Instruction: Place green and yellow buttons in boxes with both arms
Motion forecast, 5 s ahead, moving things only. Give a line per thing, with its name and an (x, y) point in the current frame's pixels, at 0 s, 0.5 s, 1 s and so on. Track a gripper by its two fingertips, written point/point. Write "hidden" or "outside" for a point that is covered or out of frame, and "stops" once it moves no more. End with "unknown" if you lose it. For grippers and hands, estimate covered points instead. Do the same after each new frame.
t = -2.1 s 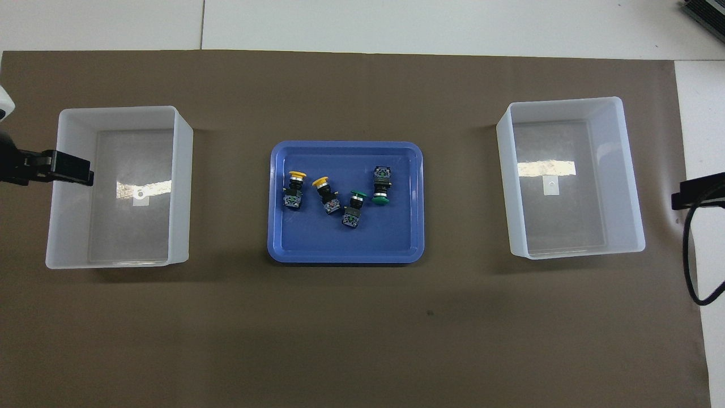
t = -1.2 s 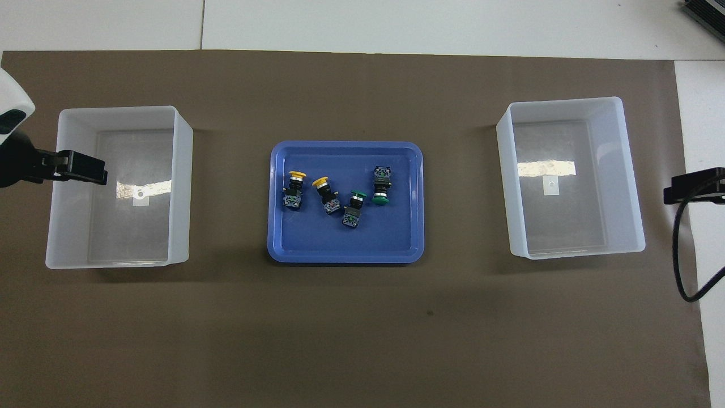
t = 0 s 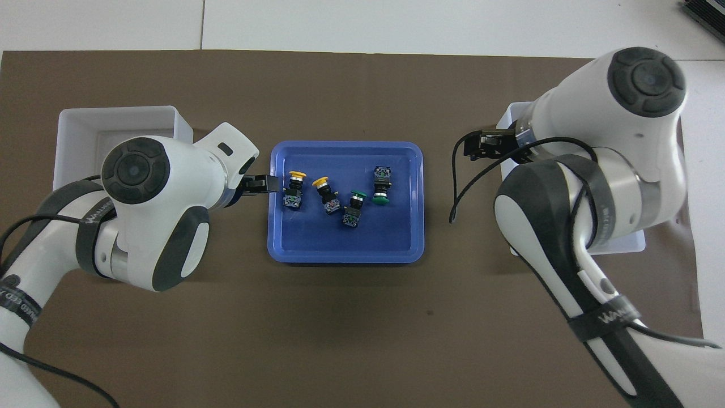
yellow push button: (293, 189) (293, 189) (293, 189) (293, 189) hidden hidden hidden (257, 153) (178, 139) (144, 155) (148, 181)
green push button: (382, 185) (382, 185) (382, 185) (382, 185) (389, 179) (438, 163) (538, 142) (580, 162) (561, 174) hidden hidden
robot's left gripper: (266, 184)/(222, 187) (290, 189)/(249, 191) (302, 191)/(263, 195) (308, 191)/(271, 195) (312, 193)/(278, 197) (307, 194)/(285, 197) (300, 191)/(284, 194) (268, 161)/(250, 166) (183, 142)/(163, 147) (142, 166)/(123, 169) (153, 188)/(128, 191)
robot's right gripper: (521, 158)/(473, 154) (440, 160)/(398, 156) (409, 170)/(370, 169) (398, 177)/(366, 177) (391, 178)/(374, 178) (445, 155)/(426, 153) (547, 135)/(528, 135) (588, 157)/(570, 158) (565, 170)/(548, 171) (578, 163)/(540, 166) (514, 150)/(469, 142)

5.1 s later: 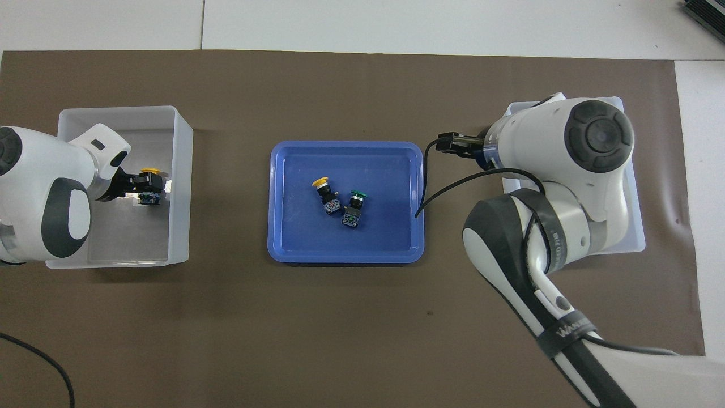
green push button: (353, 209) (353, 209) (353, 209) (353, 209) hidden hidden hidden (439, 171) (544, 147) (583, 159) (574, 169)
robot's left gripper: (154, 186)/(123, 190) (141, 165)/(99, 169) (141, 147)/(99, 154) (181, 145)/(139, 154) (184, 150)/(144, 159) (187, 151)/(146, 160) (229, 149)/(192, 166) (281, 169)/(258, 200) (307, 182)/(296, 218) (319, 189)/(315, 224) (325, 190)/(322, 225)
robot's right gripper: (491, 156)/(447, 147) (415, 183)/(373, 173) (374, 210)/(335, 200) (374, 214)/(337, 201) (367, 216)/(340, 206) (362, 214)/(345, 207) (376, 201)/(359, 193) (446, 176)/(427, 170) (561, 146)/(540, 145) (593, 166)/(573, 166) (591, 170)/(559, 172)

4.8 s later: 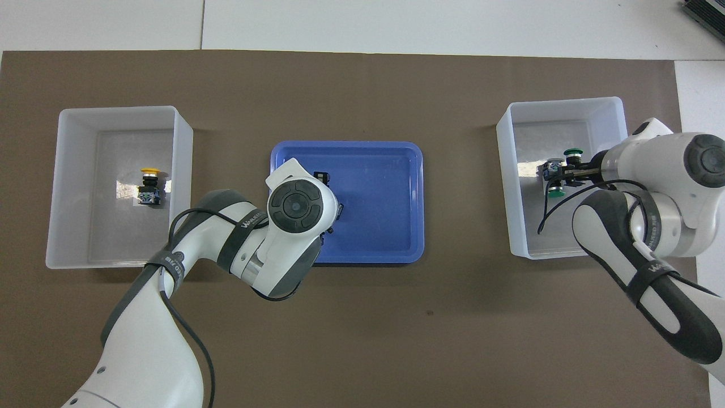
yellow push button: (324, 205) hidden hidden hidden (229, 158) (148, 158) (105, 176) (106, 195) (118, 200) stops
robot's left gripper: (323, 189)/(320, 225) (327, 191)/(324, 224) (326, 197)/(324, 215) (310, 182)/(305, 200) (226, 138)/(218, 158) (143, 138)/(124, 151) (109, 173)/(87, 178) (112, 194)/(89, 198) (102, 178)/(64, 184) (94, 174)/(50, 178) (100, 189)/(49, 189)
robot's right gripper: (585, 170)/(562, 172) (598, 162)/(556, 162) (615, 154)/(564, 150) (672, 177)/(611, 169) (720, 192)/(654, 182) (723, 197)/(658, 187) stops

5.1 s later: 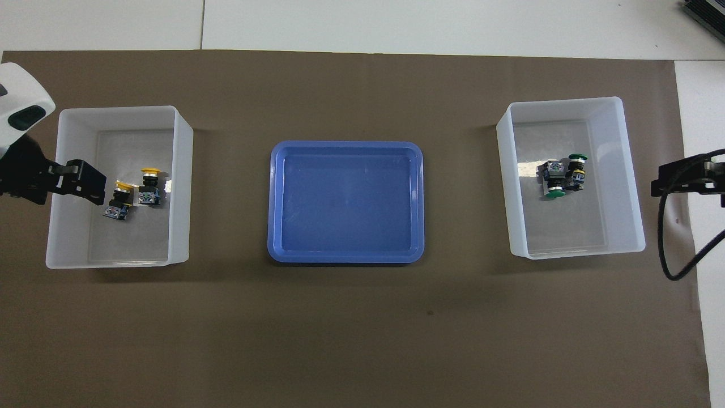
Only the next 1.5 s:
robot's left gripper: (97, 196)/(41, 196) (111, 205)/(50, 204) (103, 187)/(40, 187) (101, 181)/(41, 185)

